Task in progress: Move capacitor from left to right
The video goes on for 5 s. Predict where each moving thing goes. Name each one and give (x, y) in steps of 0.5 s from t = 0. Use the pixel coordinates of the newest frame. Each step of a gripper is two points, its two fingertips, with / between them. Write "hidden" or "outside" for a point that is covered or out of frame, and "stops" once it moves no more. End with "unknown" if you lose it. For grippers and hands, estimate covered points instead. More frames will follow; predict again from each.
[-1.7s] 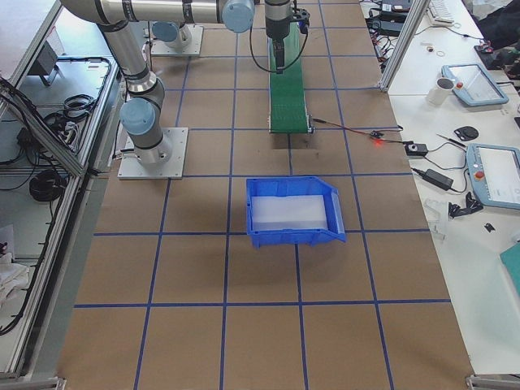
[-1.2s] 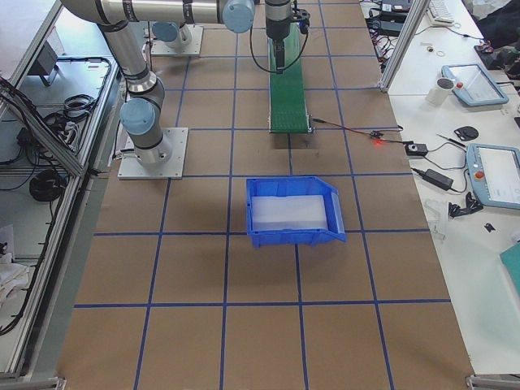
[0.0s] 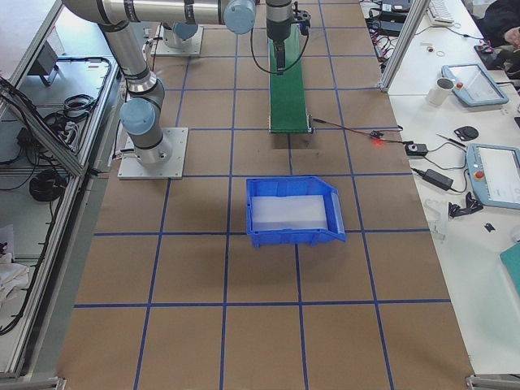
robot's left gripper: outside outside outside outside/(260, 5) outside/(257, 5) (254, 0)/(255, 3) outside (274, 2)/(274, 6) (285, 12)/(285, 16) (288, 17)/(288, 20) (288, 17)/(288, 22)
robot's right gripper: (278, 60)/(280, 75) (278, 60)/(280, 75) (278, 60)/(280, 75) (278, 60)/(280, 75) (278, 60)/(280, 75) (278, 60)/(280, 76) (278, 60)/(280, 76) (278, 60)/(280, 76) (278, 60)/(280, 76) (278, 62)/(280, 78) (290, 69)/(290, 86)

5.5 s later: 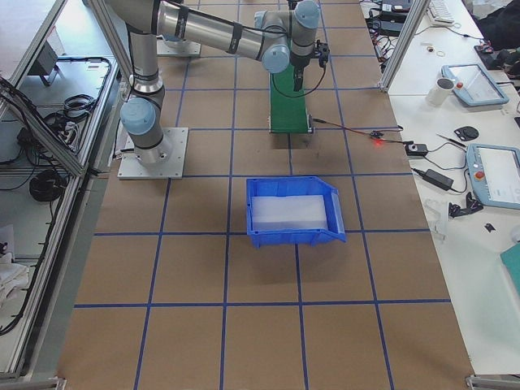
robot's left gripper: (289, 17)/(291, 23) (282, 7)/(283, 15) outside outside outside stops
robot's right gripper: (295, 72)/(295, 90) (298, 77)/(298, 95) (299, 79)/(296, 97) (299, 79)/(296, 97) (301, 80)/(298, 98) (301, 80)/(301, 98) (298, 82)/(297, 101) stops

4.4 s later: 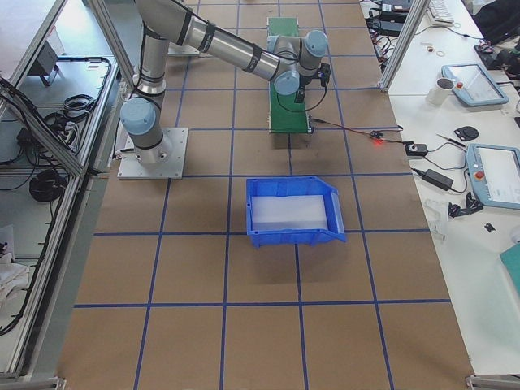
small black cylindrical capacitor: (297, 99) (297, 99) (297, 99) (298, 101) (299, 103) (300, 117) (299, 158) (299, 198) (299, 209) (300, 215) (299, 215)
robot's right gripper: (297, 84)/(296, 102) (297, 84)/(296, 102) (296, 85)/(295, 103) (295, 96)/(295, 106) (297, 103)/(297, 109) (298, 110)/(300, 116) (291, 158)/(293, 165) (294, 198)/(296, 206) (301, 209)/(302, 217) (298, 212)/(299, 220) (297, 211)/(298, 220)

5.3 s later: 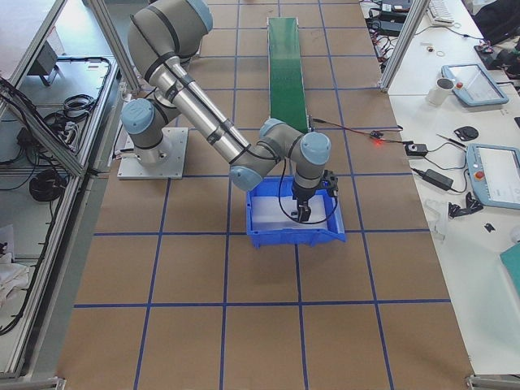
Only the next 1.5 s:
robot's right gripper: (296, 202)/(300, 221) (283, 171)/(288, 193) (279, 115)/(279, 133) (276, 79)/(273, 95)

